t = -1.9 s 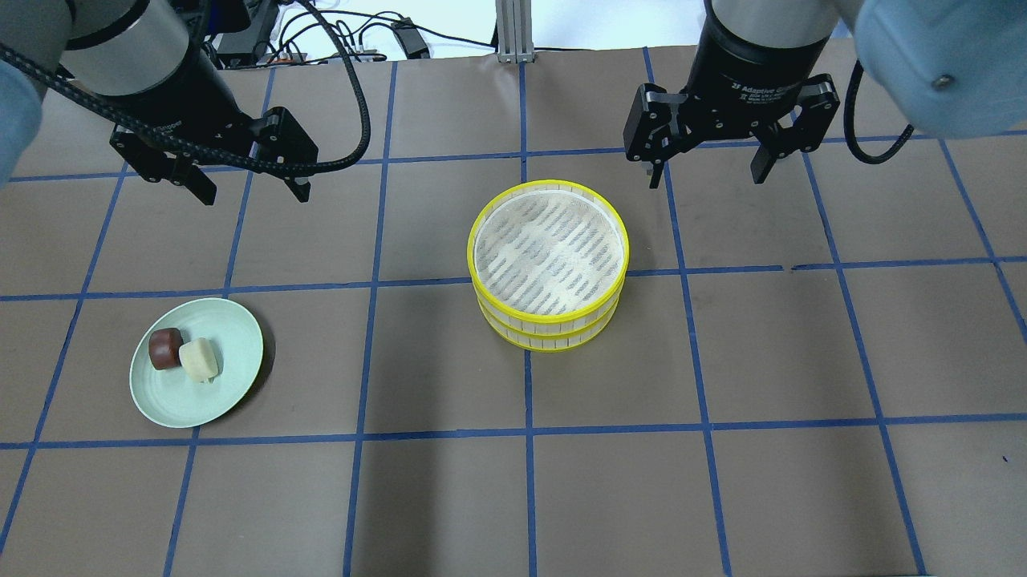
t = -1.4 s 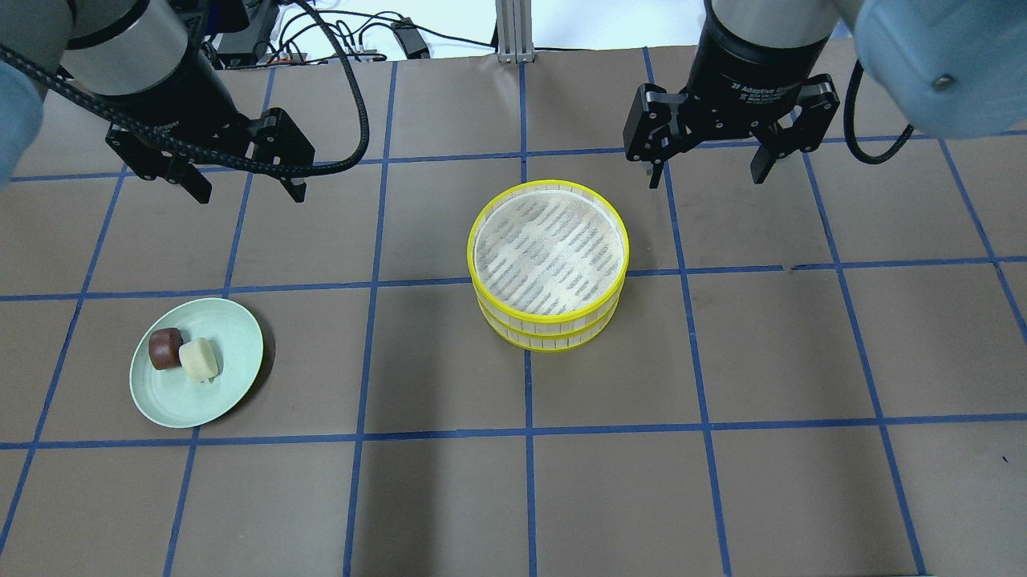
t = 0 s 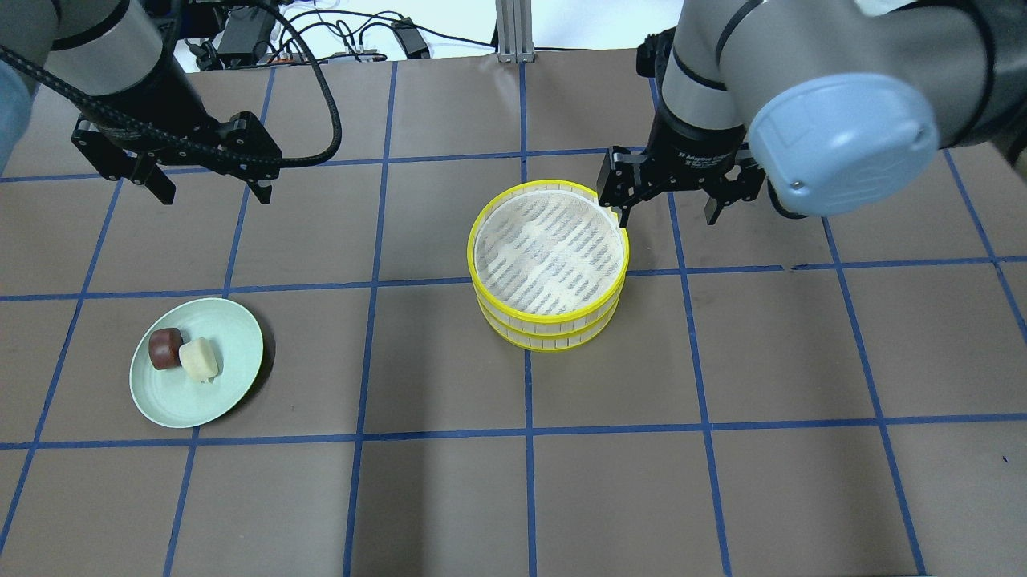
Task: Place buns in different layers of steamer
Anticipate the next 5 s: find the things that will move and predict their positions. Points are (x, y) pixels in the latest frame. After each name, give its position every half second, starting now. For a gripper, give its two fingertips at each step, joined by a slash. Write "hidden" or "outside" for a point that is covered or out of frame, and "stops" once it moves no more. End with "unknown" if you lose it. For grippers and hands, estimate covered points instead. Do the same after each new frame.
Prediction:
yellow-rimmed steamer layer: (547, 256) (547, 256) (547, 256) (543, 253) (552, 231) (625, 218) (738, 219) (764, 226) stops
white bun: (199, 361) (199, 361) (199, 361) (199, 361) (199, 361) (199, 361) (199, 361) (199, 361) (206, 363) (222, 350) (252, 312)
robot's left gripper: (176, 199)/(264, 198) (144, 241)/(226, 233) (153, 272)/(227, 259) (172, 300)/(239, 286) (155, 331)/(221, 318) (166, 340)/(229, 327) (177, 344)/(232, 332) (178, 349)/(233, 337) (189, 356)/(223, 349) (211, 353)/(215, 352) (243, 306)/(247, 305)
robot's right gripper: (626, 218)/(706, 217) (603, 244)/(669, 242) (599, 248)/(651, 248) (618, 249)/(625, 249) (628, 228)/(634, 228) (706, 212)/(712, 212) (828, 211)/(835, 211) (858, 220)/(865, 220) stops

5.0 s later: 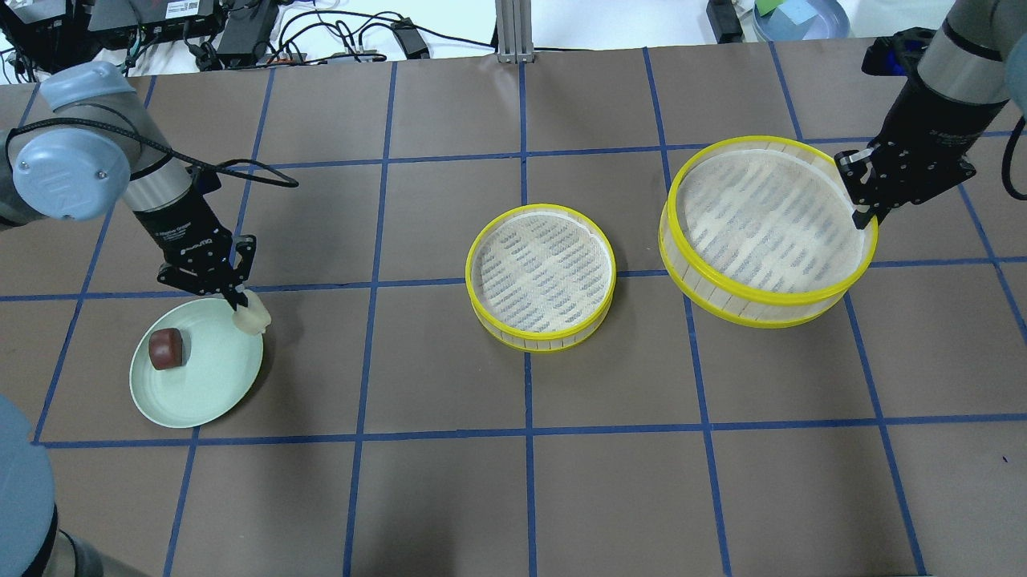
yellow-rimmed steamer layer: (769, 232) (767, 233) (767, 234) (767, 234) (765, 233) (762, 233) (740, 226) (693, 213) (554, 218) (546, 232) (545, 238)
white bun: (250, 313) (355, 264) (457, 246) (502, 253) (512, 251) (520, 248) (525, 247) (525, 247) hidden hidden hidden
robot's left gripper: (242, 307)/(246, 306) (346, 255)/(349, 254) (445, 242)/(447, 241) (496, 252)/(498, 250) (511, 240)/(513, 239) (497, 250)/(527, 226) (422, 238)/(474, 205) (306, 225)/(367, 206) (185, 265)/(250, 253) (141, 315)/(205, 303) (136, 346)/(195, 336)
robot's right gripper: (859, 222)/(866, 222) (858, 223)/(865, 223) (858, 224)/(865, 224) (857, 224)/(864, 224) (856, 223)/(863, 223) (853, 223)/(860, 223) (838, 217)/(845, 217) (724, 202)/(731, 202) (628, 217)/(634, 218) (624, 228)/(630, 229) (624, 236)/(630, 236)

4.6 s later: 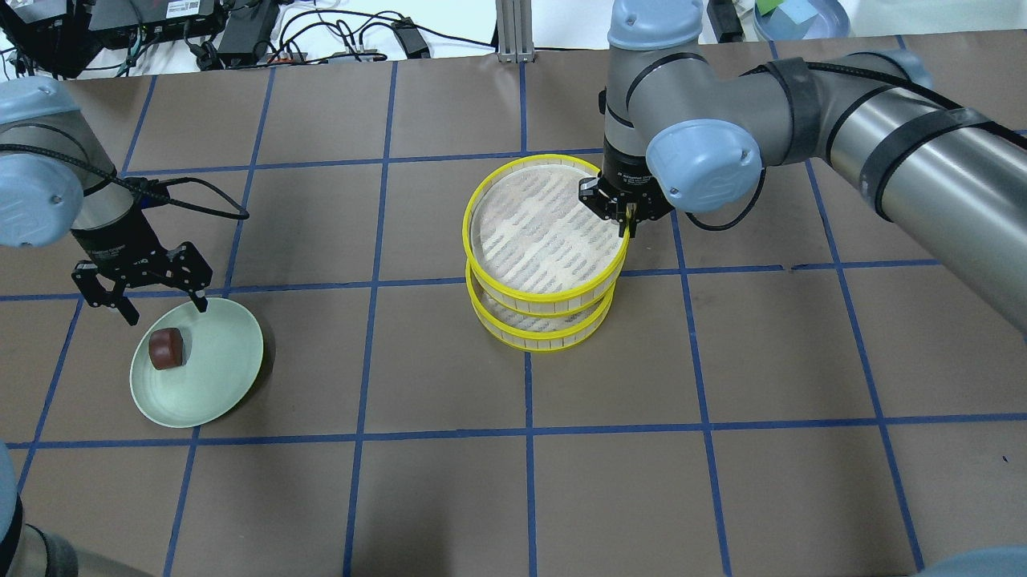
yellow-rimmed steamer layer: (546, 234) (545, 239) (544, 244) (542, 248) (540, 251) (540, 254) stops
brown bun: (165, 348) (165, 348) (165, 348) (167, 348) (172, 345) (183, 328) (206, 291) (233, 256) (305, 220) (390, 202) (441, 211)
robot's left gripper: (140, 321)/(203, 309) (137, 348)/(195, 338) (143, 355)/(200, 345) (139, 356)/(195, 349) (161, 350)/(188, 346) (178, 332)/(188, 330) (206, 288)/(215, 286) (229, 257)/(236, 256) (301, 211)/(308, 209) (407, 201)/(414, 199) (511, 212)/(518, 210)
robot's right gripper: (625, 230)/(630, 230) (624, 236)/(629, 236) (622, 238)/(627, 238) (621, 241)/(626, 241) (617, 245)/(623, 245) (617, 247)/(623, 247) (619, 256)/(624, 256) (606, 248)/(635, 248) (605, 188)/(679, 191) (657, 173)/(747, 174) (683, 213)/(766, 208)

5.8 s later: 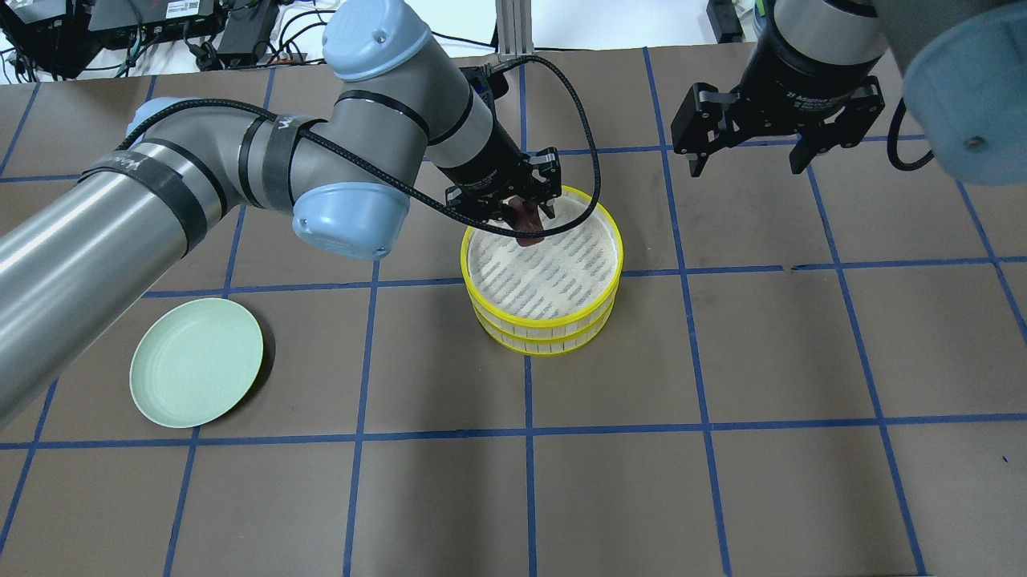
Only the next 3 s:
brown bun: (526, 224) (573, 258) stops
robot's left gripper: (513, 223)/(554, 208) (484, 209)/(548, 185) (389, 174)/(456, 158) (272, 158)/(351, 155) (236, 166)/(317, 160) (226, 181)/(307, 172) (226, 191)/(307, 182)

